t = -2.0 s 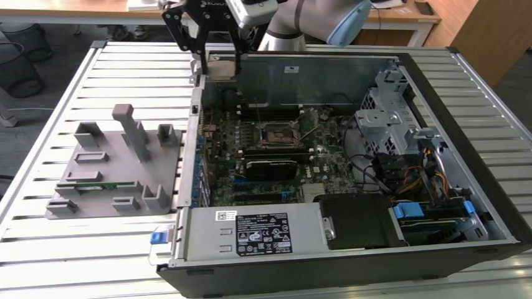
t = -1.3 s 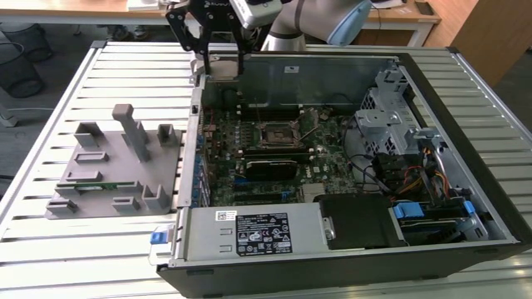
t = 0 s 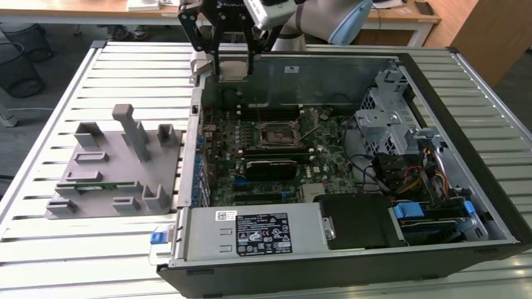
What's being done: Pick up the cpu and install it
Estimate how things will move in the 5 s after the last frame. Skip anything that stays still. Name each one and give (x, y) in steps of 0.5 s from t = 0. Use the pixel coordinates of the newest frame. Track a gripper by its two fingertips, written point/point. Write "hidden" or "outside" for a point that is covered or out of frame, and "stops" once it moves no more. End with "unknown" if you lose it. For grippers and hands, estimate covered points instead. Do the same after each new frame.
silver CPU chip: (234, 71) (238, 71) (242, 71) (246, 71) (249, 71) (253, 71) (257, 72) (259, 72) (263, 72) (267, 72) (271, 72)
gripper: (248, 75)/(221, 75) (252, 75)/(225, 75) (256, 75)/(229, 75) (259, 76)/(232, 75) (263, 76)/(236, 76) (266, 76)/(240, 76) (269, 76)/(243, 76) (272, 76)/(246, 76) (274, 76)/(248, 76) (276, 76)/(249, 76) (278, 75)/(252, 75)

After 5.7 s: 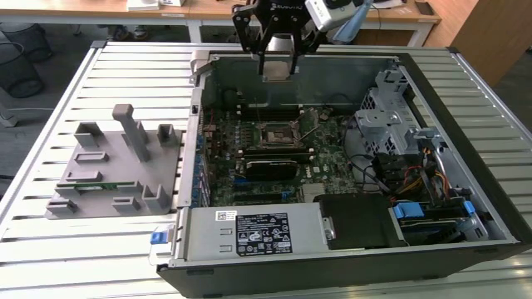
silver CPU chip: (276, 71) (282, 72) (289, 72) (295, 72) (301, 72) stops
gripper: (287, 75)/(261, 75) (296, 75)/(270, 75) (304, 76)/(279, 76) (312, 76)/(287, 76) (313, 76)/(288, 76) (313, 76)/(288, 76) (314, 78)/(288, 76) stops

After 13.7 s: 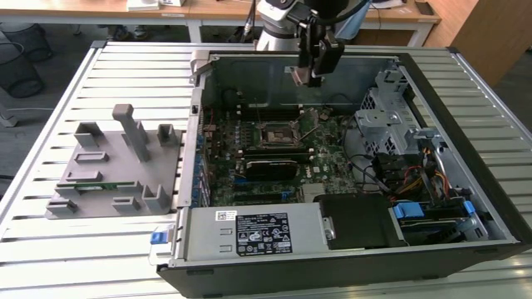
silver CPU chip: (303, 76) (302, 76) (301, 77) (300, 78) (299, 79) (296, 81) (294, 84) (292, 87) (291, 91) (290, 93) (289, 96)
gripper: (311, 89)/(304, 73) (311, 89)/(305, 73) (310, 90)/(305, 73) (308, 90)/(303, 74) (305, 92)/(300, 76) (303, 96)/(297, 79) (298, 96)/(293, 80) (297, 99)/(292, 84) (297, 103)/(292, 87) (296, 106)/(291, 90) (295, 109)/(290, 93)

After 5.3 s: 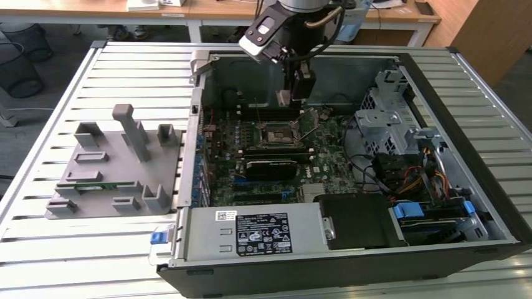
silver CPU chip: (288, 98) (286, 101) (285, 103) (284, 106) (284, 109) (283, 111) (283, 112) (282, 113) stops
gripper: (293, 110)/(288, 94) (291, 112)/(287, 96) (291, 114)/(286, 99) (290, 118)/(286, 102) (290, 121)/(285, 105) (289, 123)/(285, 107) (289, 124)/(285, 109) (288, 125)/(284, 109) (287, 126)/(283, 111) stops

